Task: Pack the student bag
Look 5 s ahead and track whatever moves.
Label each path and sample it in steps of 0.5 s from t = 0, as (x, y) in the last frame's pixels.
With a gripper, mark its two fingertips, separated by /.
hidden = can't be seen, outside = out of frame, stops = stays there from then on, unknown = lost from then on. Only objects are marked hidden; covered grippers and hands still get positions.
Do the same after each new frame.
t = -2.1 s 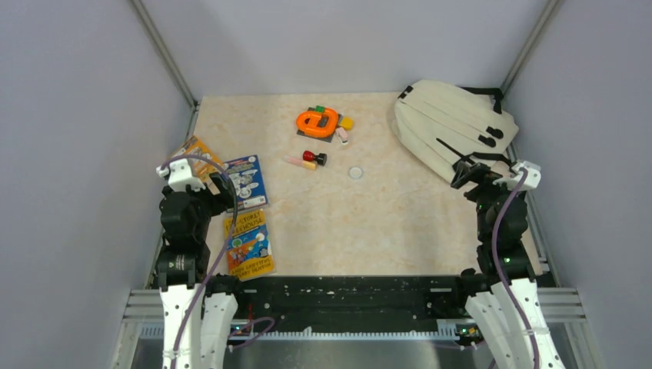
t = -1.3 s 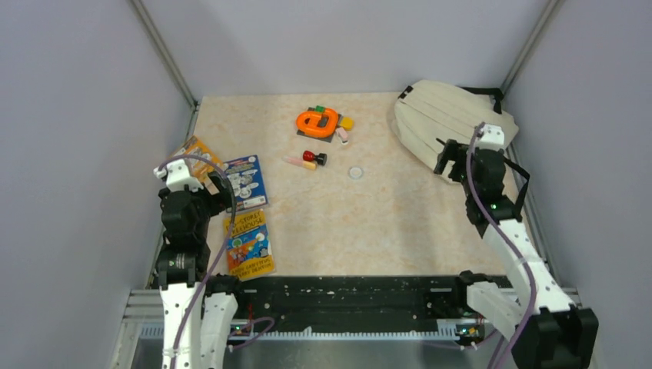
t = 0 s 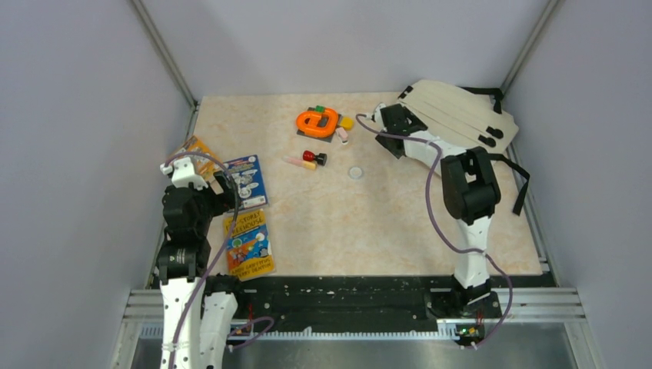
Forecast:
cream backpack: (452, 127) (452, 127) (447, 125) (441, 124) (424, 134) (388, 165) (388, 191) (388, 196) (390, 201) (379, 201) (349, 198)
robot's left gripper: (205, 194)/(235, 184) (205, 194)/(235, 184) (206, 193)/(236, 184) (212, 192)/(241, 186) (252, 179)/(277, 185) (278, 146)/(298, 167) (300, 155)/(313, 170) (315, 167)/(323, 181) (332, 177)/(338, 188) (325, 180)/(325, 180) (298, 204)/(298, 204)
robot's right gripper: (403, 148)/(420, 129) (403, 150)/(419, 131) (411, 145)/(421, 132) (418, 135)/(419, 135) (424, 108)/(425, 108) (396, 146)/(397, 145) (397, 172)/(397, 171) (400, 185)/(400, 184) (402, 192)/(402, 191) (397, 176)/(397, 175) (386, 161)/(387, 160)

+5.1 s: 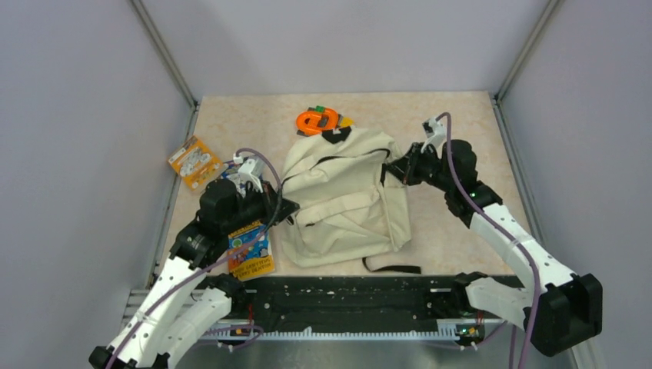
cream backpack: (345, 198) (338, 210) (327, 215) (323, 217) stops
robot's left gripper: (297, 205)/(298, 205) (296, 209)/(296, 209) (270, 219)/(290, 218) (286, 168)/(309, 169) (327, 158)/(345, 158) (335, 156)/(350, 156) (331, 159)/(343, 159) (332, 166)/(341, 166) (334, 171)/(335, 171) stops
robot's right gripper: (387, 165)/(388, 165) (395, 169)/(414, 169) (389, 202)/(407, 202) (384, 200)/(402, 199) (388, 202)/(405, 203) (389, 200)/(406, 199) (389, 201)/(406, 200) (390, 201)/(406, 200) (387, 204)/(405, 203) (382, 213)/(399, 214) (385, 219)/(391, 219)

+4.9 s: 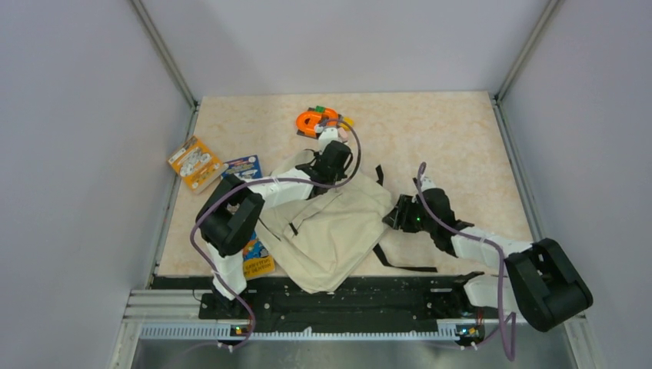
robot's left gripper: (336, 168)/(336, 168) (330, 160)/(330, 160) (297, 141)/(297, 141) (274, 146)/(274, 146) (286, 146)/(286, 146) (290, 151)/(290, 151) (292, 154)/(292, 154) (293, 155)/(293, 155) (292, 156)/(292, 156) (281, 159)/(281, 159) (265, 165)/(265, 165)
robot's right gripper: (384, 219)/(393, 220) (389, 215)/(389, 215) (393, 208)/(394, 208) (393, 207)/(394, 207) (378, 190)/(394, 183) (328, 187)/(335, 170) (303, 178)/(307, 161) (298, 172)/(302, 157) (294, 164)/(295, 161) (295, 163)/(295, 162) (307, 159)/(308, 159)

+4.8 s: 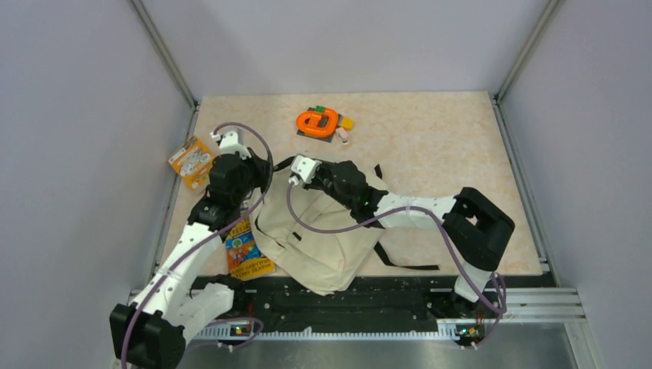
cream backpack: (317, 219) (318, 220) (320, 221) (325, 219) (329, 222) (329, 224) (329, 224) (326, 218) (322, 210) (322, 205) (319, 203)
robot's left gripper: (269, 163)/(269, 163) (262, 175)/(262, 175) (261, 190)/(261, 190) (257, 205)/(257, 205) (264, 211)/(264, 211) (266, 211)/(266, 211) (266, 212)/(266, 212) (274, 213)/(274, 213) (277, 214)/(277, 214) (280, 216)/(280, 216) (263, 208)/(282, 205)
robot's right gripper: (304, 160)/(305, 159) (312, 159)/(312, 159) (316, 155)/(317, 154) (317, 148)/(318, 148) (299, 153)/(320, 143) (274, 183)/(296, 177) (276, 197)/(284, 195) (273, 184)/(273, 184) (266, 174)/(266, 174) (267, 170)/(267, 170) (283, 171)/(283, 171)

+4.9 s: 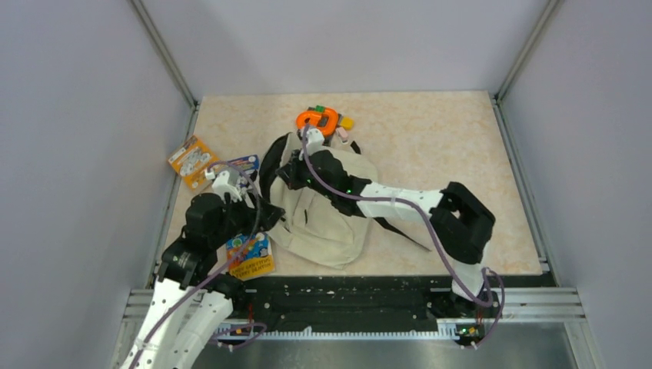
cream backpack: (319, 202) (323, 207) (325, 209) (325, 207) (330, 202) (335, 201) (343, 209) (345, 213) stops
robot's left gripper: (266, 213)/(283, 210) (251, 193)/(276, 186) (258, 207)/(281, 198) (271, 203)/(271, 203) (268, 202)/(268, 202) (264, 206)/(264, 206) (263, 219)/(274, 213) (246, 203)/(268, 191) (214, 185)/(230, 163) (213, 194)/(211, 170) (219, 198)/(212, 175)
robot's right gripper: (277, 170)/(278, 170) (297, 178)/(298, 177) (303, 188)/(304, 188) (313, 185)/(314, 184) (358, 181)/(358, 180) (391, 179)/(391, 178) (384, 181)/(385, 180) (392, 188)/(392, 188) (388, 190)/(388, 189) stops

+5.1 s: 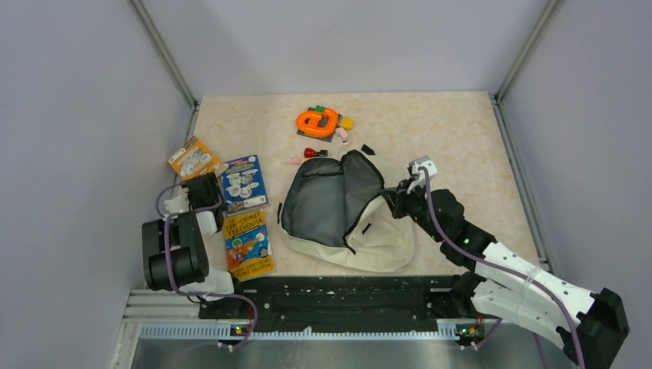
cream backpack: (345, 214) (345, 214) (345, 214) (345, 214) (345, 214) (346, 214) (349, 214) (354, 215) (360, 216) stops
orange book: (196, 163) (196, 163) (195, 162) (194, 165) (193, 157) (226, 150) (258, 150) (280, 174) (302, 198) (310, 207) (311, 208)
robot's left gripper: (218, 196)/(211, 174) (218, 184)/(211, 165) (216, 179)/(212, 169) (210, 177)/(209, 173) (204, 174)/(206, 169) (223, 177)/(227, 174) (255, 173)/(258, 174) (276, 206)/(278, 204) (286, 221)/(287, 218) (284, 224)/(288, 214) (292, 225)/(295, 214)

